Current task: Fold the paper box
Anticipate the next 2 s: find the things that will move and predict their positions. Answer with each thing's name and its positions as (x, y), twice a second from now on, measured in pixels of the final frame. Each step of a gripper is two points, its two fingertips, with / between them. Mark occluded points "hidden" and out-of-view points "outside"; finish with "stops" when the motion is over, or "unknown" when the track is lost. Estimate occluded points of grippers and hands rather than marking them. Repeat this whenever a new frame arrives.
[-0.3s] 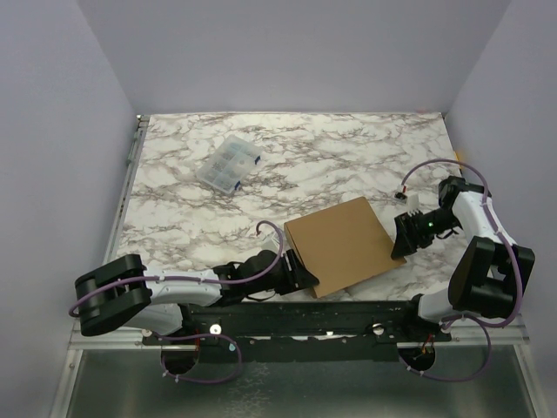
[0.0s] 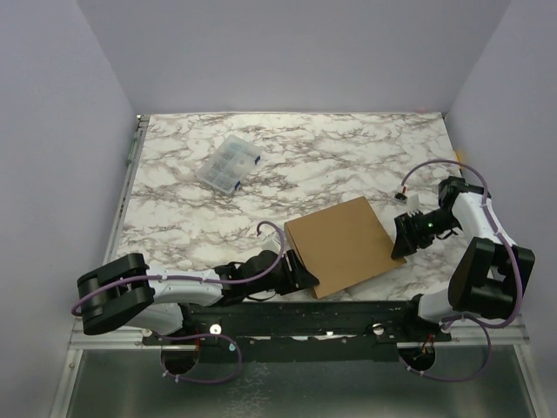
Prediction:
robot's left gripper: (308, 284)/(318, 281) (306, 282)/(318, 279) (282, 227)/(300, 225) (302, 223)/(316, 225) (308, 222)/(318, 223)
robot's right gripper: (393, 256)/(402, 251) (396, 239)/(411, 223) (378, 272)/(377, 238) (372, 288)/(370, 256) (366, 261)/(365, 246)

